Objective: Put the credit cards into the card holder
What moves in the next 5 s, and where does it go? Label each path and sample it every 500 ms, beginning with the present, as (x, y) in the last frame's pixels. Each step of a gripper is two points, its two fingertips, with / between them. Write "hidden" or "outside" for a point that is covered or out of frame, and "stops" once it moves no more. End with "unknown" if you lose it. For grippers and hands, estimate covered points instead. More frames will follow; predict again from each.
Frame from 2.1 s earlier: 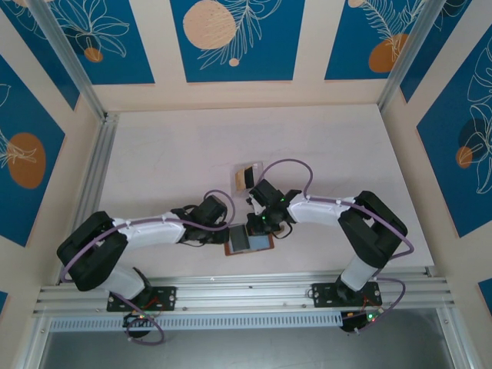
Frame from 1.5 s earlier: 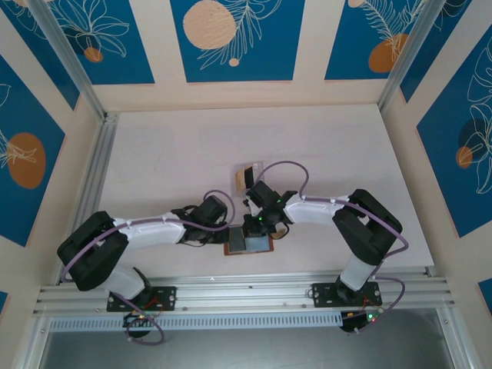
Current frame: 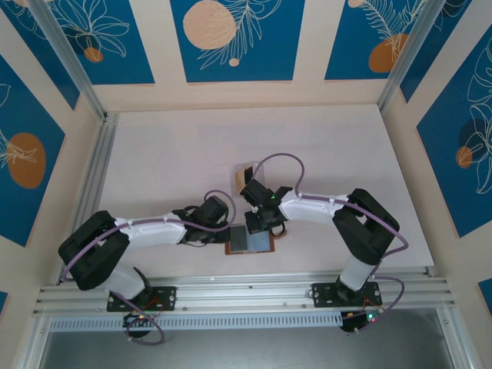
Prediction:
robot's left gripper: (225, 236)/(228, 236) (225, 236)/(228, 236) (224, 236)/(229, 235) (209, 237)/(221, 237) (221, 234)/(235, 236) (223, 235)/(234, 237) (225, 234)/(235, 236) stops
robot's right gripper: (255, 227)/(255, 227) (245, 230)/(246, 229) (234, 230)/(236, 229) (224, 217)/(229, 217) (258, 233)/(263, 233) (264, 231)/(269, 232) (263, 199)/(272, 199) (252, 173)/(263, 173) (248, 177)/(257, 175) stops

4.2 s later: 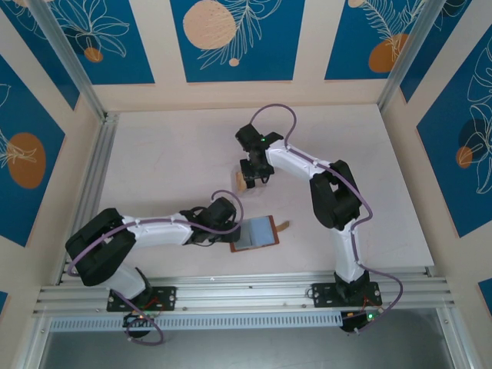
robot's left gripper: (228, 233)/(237, 234) (228, 233)/(237, 234) (228, 233)/(237, 233) (228, 233)/(237, 233) (228, 233)/(237, 233) (228, 233)/(237, 233) (228, 233)/(237, 234) (228, 233)/(237, 233) (224, 232)/(233, 233) (224, 205)/(228, 204) (251, 179)/(251, 179)

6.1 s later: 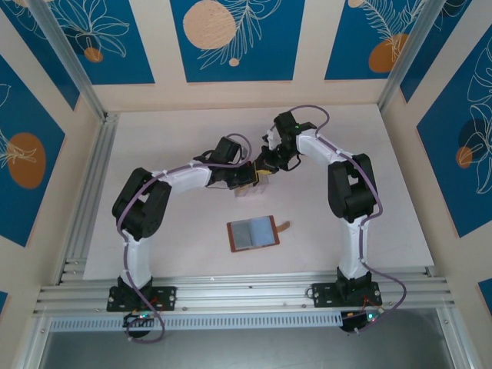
gold credit card: (256, 172) (257, 171) (259, 168) (270, 161) (268, 176) (264, 198) (259, 220) (260, 224) (262, 227) (262, 229) (262, 233)
robot's left gripper: (255, 180)/(255, 180) (255, 180)/(255, 180) (256, 179)/(256, 179) (246, 163)/(249, 161) (229, 230)/(241, 231) (227, 234)/(238, 236) (232, 233)/(240, 234) stops
robot's right gripper: (256, 171)/(258, 172) (258, 170)/(259, 170) (262, 167)/(262, 168) (273, 158)/(274, 158) (266, 202)/(266, 202) (259, 211)/(260, 211) (263, 218)/(264, 218) (265, 223)/(266, 223) (267, 227)/(268, 227) (268, 231)/(268, 231) (267, 235)/(267, 236)

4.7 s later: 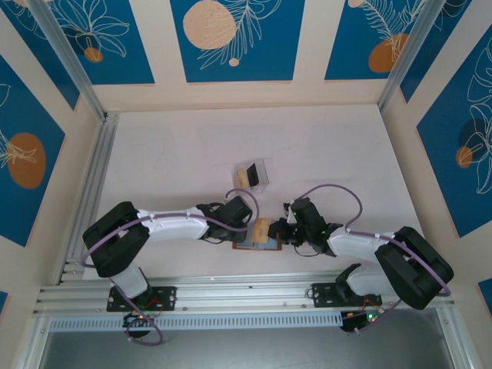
gold credit card: (261, 231) (262, 234) (262, 236) (258, 236) (257, 236) (255, 236) (254, 236) (251, 237) (245, 237) stops
robot's right gripper: (267, 232)/(268, 233) (268, 237)/(269, 237) (269, 239)/(269, 239) (265, 239)/(266, 239) (264, 238)/(265, 238) (264, 237)/(264, 238) (261, 237)/(262, 237) (259, 237)/(260, 237) (250, 238)/(252, 238) (256, 235)/(263, 236) (264, 233)/(275, 232)

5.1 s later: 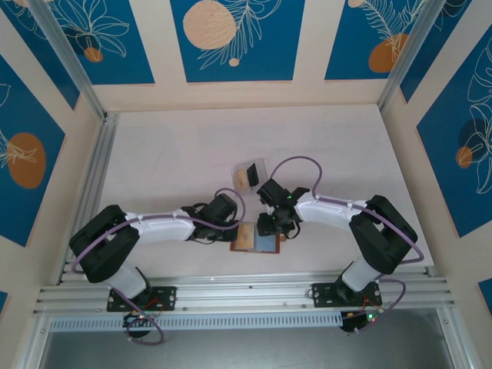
robot's right gripper: (263, 232)/(273, 230) (270, 230)/(270, 230) (276, 230)/(277, 230) (268, 229)/(276, 226) (267, 228)/(271, 227) (269, 228)/(274, 227) (267, 229)/(275, 226) (265, 229)/(267, 228) (265, 229)/(269, 228) (266, 224)/(272, 222) (266, 229)/(271, 227)

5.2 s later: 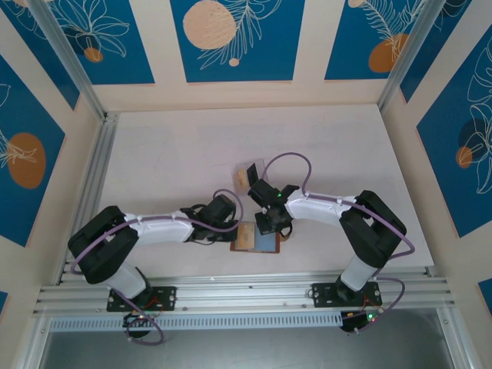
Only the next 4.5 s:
robot's left gripper: (234, 234)/(234, 234) (234, 234)/(234, 234) (230, 235)/(231, 235) (214, 235)/(225, 236) (235, 233)/(249, 242) (232, 235)/(242, 243) (238, 237)/(240, 238) (244, 232)/(244, 232) (248, 238)/(248, 238) (247, 242)/(247, 242)
robot's right gripper: (267, 229)/(269, 228) (260, 231)/(260, 231) (246, 228)/(246, 228) (243, 225)/(244, 225) (242, 225)/(243, 225) (242, 225)/(243, 225) (243, 224)/(244, 224) (242, 217)/(251, 217) (263, 203)/(275, 205) (267, 214)/(269, 215)

